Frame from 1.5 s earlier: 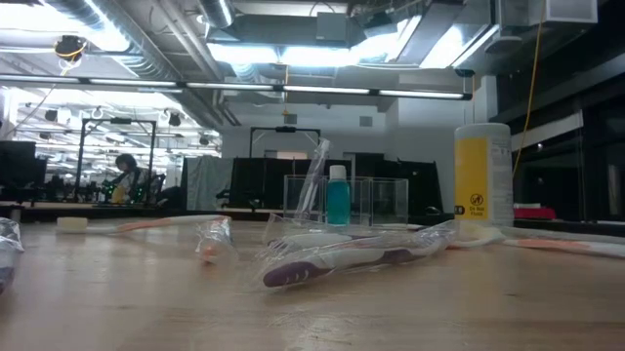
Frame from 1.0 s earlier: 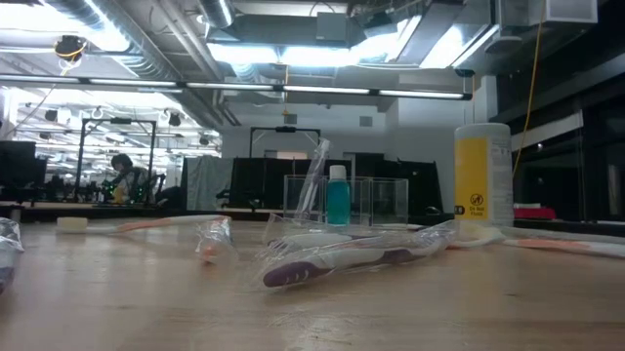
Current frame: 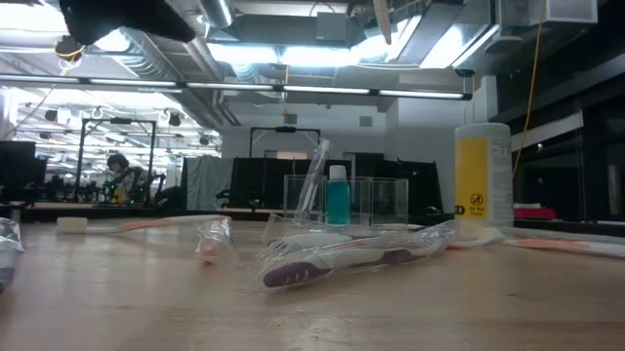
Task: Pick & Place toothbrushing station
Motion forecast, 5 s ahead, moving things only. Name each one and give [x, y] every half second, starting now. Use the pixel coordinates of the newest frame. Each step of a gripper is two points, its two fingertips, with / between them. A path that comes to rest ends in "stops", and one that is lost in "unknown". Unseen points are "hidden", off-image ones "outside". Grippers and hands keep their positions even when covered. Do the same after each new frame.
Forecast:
orange and white toothbrush: [380, 4] [389, 60] [398, 116] [385, 150] [384, 169] [393, 174] [400, 175] [407, 175] stops
plastic-wrapped orange toothbrush: [553, 243] [553, 243] [553, 243] [553, 243] [553, 243] [553, 243] [553, 243] [553, 243] [553, 243] [553, 243] [488, 145]
robot's left gripper: [192, 40]/outside [179, 80]/[177, 56] [198, 71]/[203, 53] [199, 73]/[207, 53] [197, 74]/[208, 47] [201, 73]/[212, 49] [214, 64]/[227, 44] [216, 61]/[231, 41] [224, 54]/[239, 32] [226, 51]/[242, 27] [222, 48]/[238, 21]
robot's right gripper: outside [393, 32]/[393, 33] [402, 103]/[402, 103] [381, 134]/[381, 135] [376, 134]/[382, 148] [384, 123]/[388, 139] [420, 142]/[426, 156] [477, 153]/[482, 169] [510, 199]/[518, 214] [506, 233]/[516, 245] [486, 221]/[486, 221]

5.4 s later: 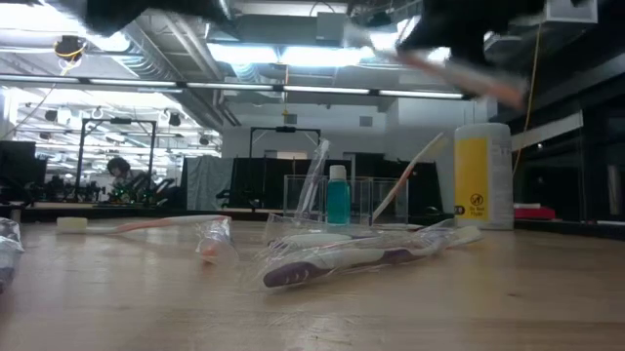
plastic-wrapped orange toothbrush: [436, 66] [436, 3] hidden hidden hidden hidden [371, 34] [359, 65] [357, 106] [368, 148] [369, 176]
robot's left gripper: [239, 23]/outside outside outside outside outside outside outside [341, 7]/[341, 7] [347, 57]/[347, 57] [357, 93]/[357, 92] [354, 105]/[360, 99]
robot's right gripper: [399, 49]/[399, 49] outside outside outside outside outside outside outside outside outside outside

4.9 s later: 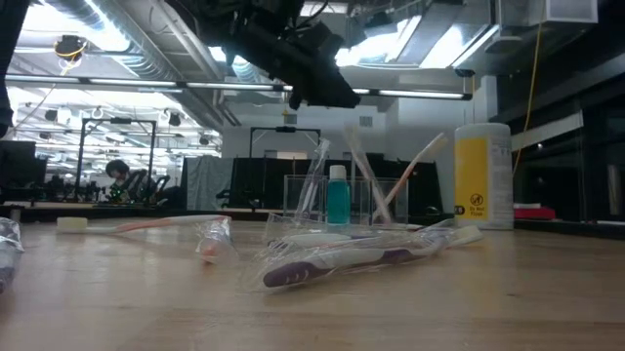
robot's left gripper: [355, 103]/[359, 100] [339, 60]/[349, 54] outside outside outside outside outside outside outside outside outside
robot's right gripper: outside [493, 9]/[499, 32] [518, 109]/[524, 125] [482, 125]/[495, 140] [457, 162]/[463, 174] [439, 186]/[444, 196] [416, 212]/[420, 218] [413, 223]/[418, 229] [394, 225]/[398, 231] [393, 229]/[397, 234] [395, 225]/[395, 226]

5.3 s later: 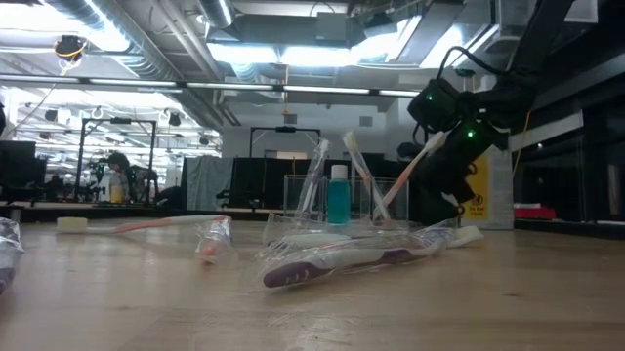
robot's right gripper: [393, 212]/[393, 212] [387, 203]/[388, 204] [387, 168]/[387, 177] [384, 65]/[386, 73] [419, 106]/[422, 108] [410, 162]/[413, 164] [404, 192]/[408, 194] [382, 198]/[384, 198] [390, 215]/[392, 216] [389, 228]/[391, 229] [384, 213]/[386, 213]

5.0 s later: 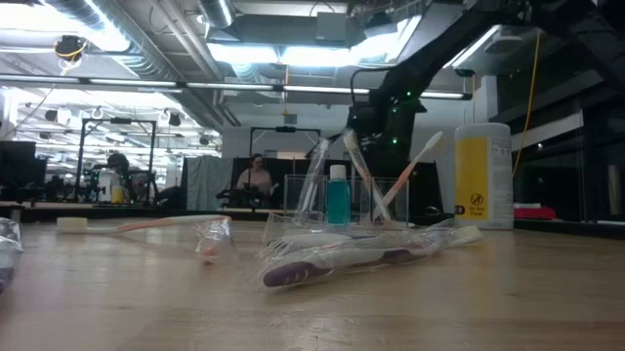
plastic-wrapped purple toothbrush: [386, 224] [386, 224] [386, 224] [386, 224] [388, 182] [393, 116] [402, 21] hidden hidden hidden hidden
robot's right gripper: [384, 213]/[386, 213] [382, 225]/[385, 226] [383, 231]/[386, 231] [383, 230]/[384, 230] [380, 205]/[380, 205] [380, 107]/[380, 109] outside outside outside outside outside

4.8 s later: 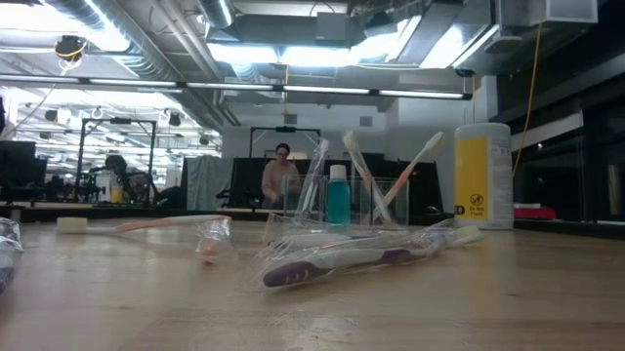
plastic-wrapped purple toothbrush: hidden hidden hidden hidden hidden [315, 148] [308, 171] [306, 176] stops
robot's left gripper: outside outside outside outside [298, 29]/[299, 29] [311, 108]/[312, 107] [306, 131]/[307, 131] [301, 138]/[316, 132] [227, 129]/[246, 122] [136, 161]/[171, 144] [159, 183]/[191, 166]

